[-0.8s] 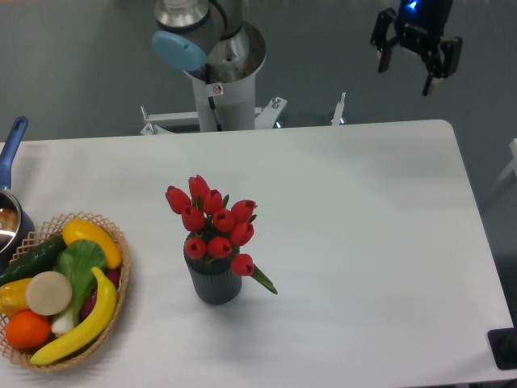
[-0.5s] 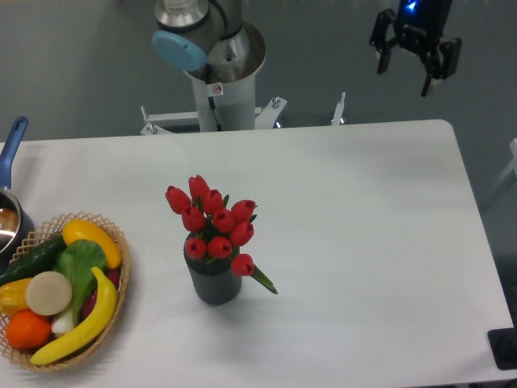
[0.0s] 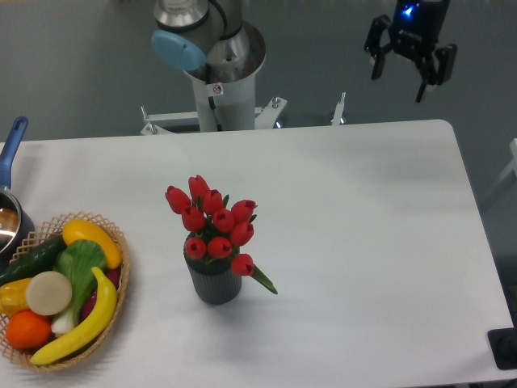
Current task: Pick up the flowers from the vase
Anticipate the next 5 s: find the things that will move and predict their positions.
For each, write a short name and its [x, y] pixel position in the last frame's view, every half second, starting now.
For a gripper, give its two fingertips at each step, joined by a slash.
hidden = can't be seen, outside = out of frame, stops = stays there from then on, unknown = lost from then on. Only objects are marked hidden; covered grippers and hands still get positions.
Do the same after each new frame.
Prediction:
red tulip bouquet: [216, 227] [216, 227] [216, 227] [216, 227] [216, 227] [216, 227] [215, 227] [212, 227] [207, 229] [203, 226] [198, 210]
gripper: [419, 98]/[377, 77] [398, 129]/[352, 111] [333, 180]/[290, 157] [283, 198]/[245, 169] [253, 224]/[218, 192] [251, 237]/[217, 203] [240, 253]/[208, 216] [229, 262]/[198, 223] [218, 258]/[199, 234] [216, 255]/[198, 234] [207, 241]/[188, 219]

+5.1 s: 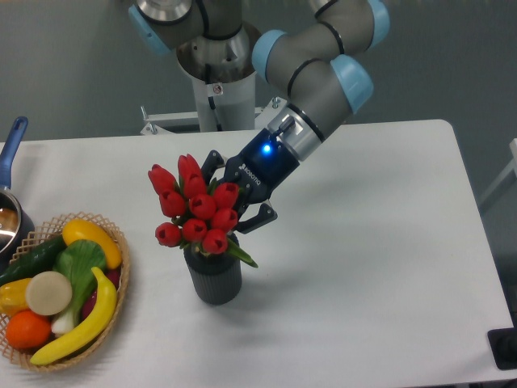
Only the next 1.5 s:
red tulip bouquet: [198, 208] [199, 186] [212, 167] [221, 157]
gripper: [208, 240]/[188, 217] [208, 221]/[184, 198] [212, 206]/[184, 181] [241, 193]/[209, 169]

